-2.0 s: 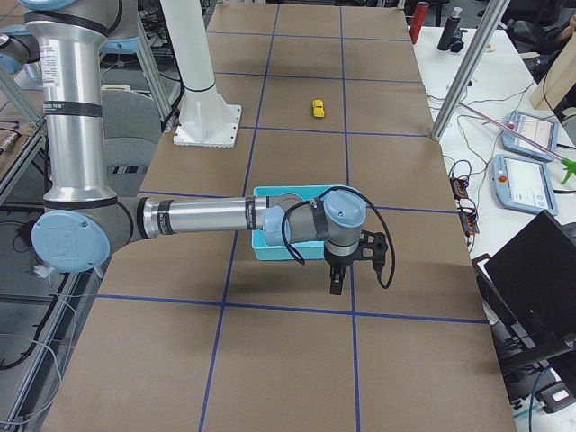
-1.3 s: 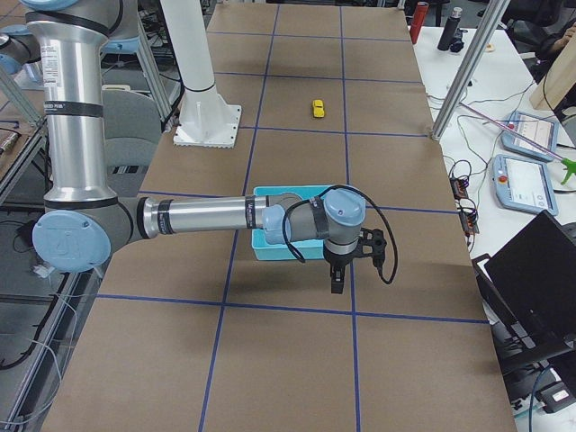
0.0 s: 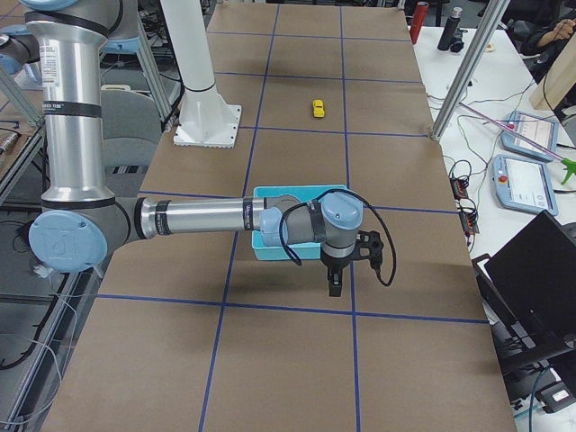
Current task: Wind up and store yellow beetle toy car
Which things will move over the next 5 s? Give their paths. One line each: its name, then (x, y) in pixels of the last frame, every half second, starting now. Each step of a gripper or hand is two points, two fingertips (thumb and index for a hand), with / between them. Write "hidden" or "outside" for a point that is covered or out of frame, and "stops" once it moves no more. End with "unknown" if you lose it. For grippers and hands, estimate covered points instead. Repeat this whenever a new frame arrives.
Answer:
robot's left gripper: outside/(317, 5) (324, 17)/(317, 23) (322, 52)/(310, 55) (319, 78)/(304, 80) (327, 94)/(310, 96) (338, 91)/(319, 91) (340, 88)/(321, 85) (333, 99)/(314, 97) (331, 104)/(315, 102) (331, 108)/(315, 106) (330, 111)/(314, 110)

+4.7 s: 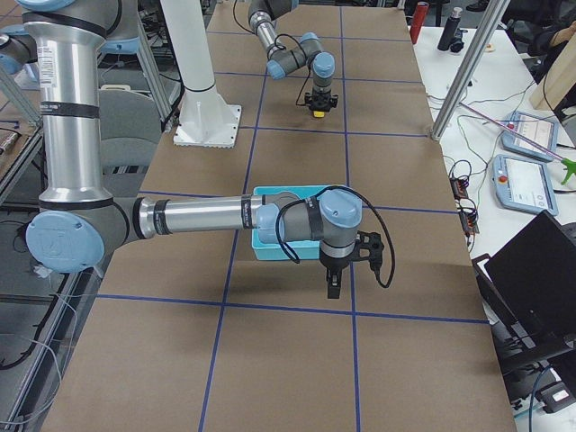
yellow beetle toy car: (318, 109) (318, 109) (318, 110) (319, 110) (319, 110) (319, 110) (319, 110) (320, 111) (320, 111) (320, 97) (320, 83)
robot's left gripper: (330, 110)/(315, 108) (328, 112)/(313, 110) (326, 112)/(316, 111) (326, 105)/(324, 105) (326, 102)/(324, 102) (330, 106)/(312, 106) (329, 110)/(312, 110) (329, 113)/(314, 113) (326, 114)/(316, 114) (330, 105)/(320, 105) (327, 88)/(317, 88)

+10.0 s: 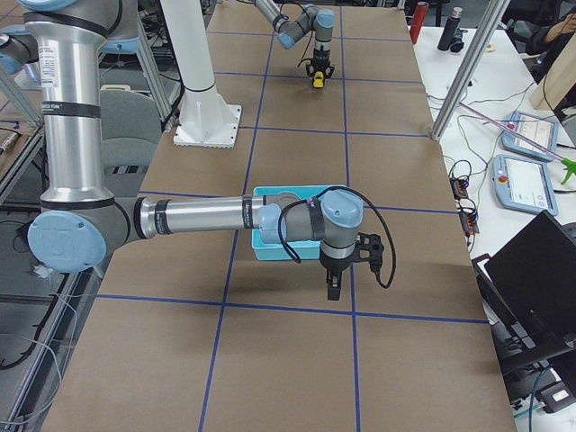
yellow beetle toy car: (319, 79) (318, 78) (318, 77) (318, 75) (317, 74) (316, 73) (316, 71) (315, 70) (313, 88) (308, 129) (303, 170)
robot's left gripper: (325, 85)/(316, 84) (325, 84)/(315, 83) (324, 82)/(315, 81) (324, 81)/(315, 80) (324, 80)/(315, 79) (324, 78)/(314, 77) (322, 76)/(314, 75) (322, 75)/(313, 73) (322, 75)/(313, 73) (326, 73)/(310, 70) (332, 66)/(315, 65)

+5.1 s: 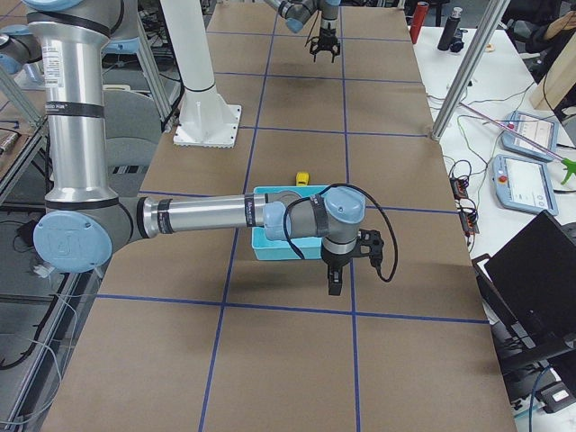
human hand: (571, 22)/(574, 15) (571, 26)/(574, 20) (571, 31)/(574, 24) (571, 35)/(574, 29) stops
robot's left gripper: (334, 62)/(318, 61) (343, 44)/(330, 49) (347, 24)/(340, 31) (342, 2)/(341, 10) outside outside outside outside outside stops
robot's right gripper: (332, 262)/(332, 292) (333, 263)/(334, 292) (344, 241)/(346, 269) (335, 180)/(345, 202) (305, 145)/(325, 159) (301, 160)/(327, 164) (295, 166)/(320, 168) (291, 169)/(315, 170) (287, 172)/(310, 173) (288, 177)/(310, 176) (288, 181)/(310, 181)

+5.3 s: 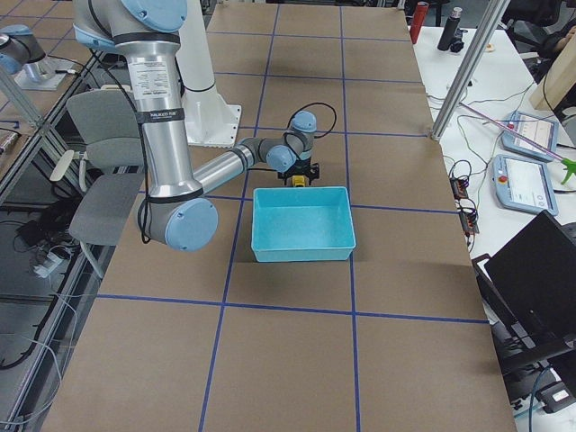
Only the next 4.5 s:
yellow beetle toy car: (298, 184) (299, 184) (306, 171) (314, 157) (313, 170) (306, 208) (302, 230) (300, 230) stops
human hand: (572, 36)/(574, 31) (572, 36)/(574, 31) (550, 46)/(550, 42) (527, 56)/(523, 55) (516, 61)/(509, 61) (516, 61)/(509, 61) (513, 60)/(507, 59) (507, 55)/(501, 53) (500, 51)/(495, 47) (496, 48)/(491, 43)
robot's right gripper: (287, 184)/(309, 184) (288, 185)/(309, 185) (294, 178)/(305, 178) (314, 145)/(326, 145) (303, 164)/(316, 165) (299, 207)/(313, 207) (295, 228)/(308, 229) (293, 226)/(305, 226) (287, 226)/(305, 227) (296, 212)/(322, 214)

